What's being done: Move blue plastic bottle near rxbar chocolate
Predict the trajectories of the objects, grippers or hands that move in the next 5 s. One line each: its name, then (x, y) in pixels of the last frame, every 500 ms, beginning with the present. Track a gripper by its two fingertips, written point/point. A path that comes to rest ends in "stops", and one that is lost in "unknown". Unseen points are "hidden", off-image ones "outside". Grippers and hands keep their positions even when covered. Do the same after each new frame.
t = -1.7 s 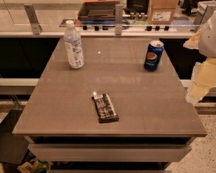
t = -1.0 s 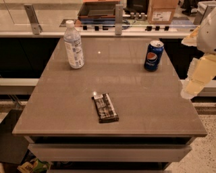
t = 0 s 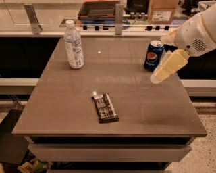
robot gripper: (154, 80)/(161, 39) (140, 71)/(152, 35) (126, 62)/(142, 31) (114, 66)/(128, 38) (104, 65)/(118, 40) (96, 63)/(112, 41) (91, 63)/(109, 42) (87, 63)/(105, 41) (85, 63)/(103, 41) (82, 62)/(102, 41) (76, 60)/(98, 41)

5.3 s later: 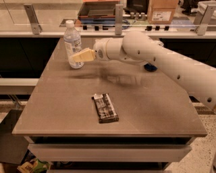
clear plastic water bottle: (74, 46) (74, 46) (74, 46) (74, 43) (74, 43) (76, 41) (80, 37) (85, 36) (91, 37) (95, 41) (97, 44)
robot gripper: (71, 59)/(96, 41) (68, 57)/(91, 40) (66, 55)/(86, 41) (67, 52)/(76, 44) (69, 51)/(75, 44) (70, 50)/(77, 42) (74, 47)/(80, 38) (80, 45)/(86, 36) (85, 47)/(91, 37) (89, 51)/(96, 41) (91, 54)/(97, 45)

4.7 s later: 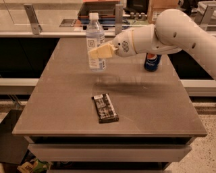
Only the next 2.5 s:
clear plastic water bottle: (96, 44) (97, 44) (97, 44) (96, 44) (97, 50) (98, 56)
robot gripper: (90, 54)/(97, 45) (91, 54)/(97, 45) (90, 55)/(97, 46) (89, 57)/(96, 47) (90, 63)/(97, 52) (92, 69)/(99, 57)

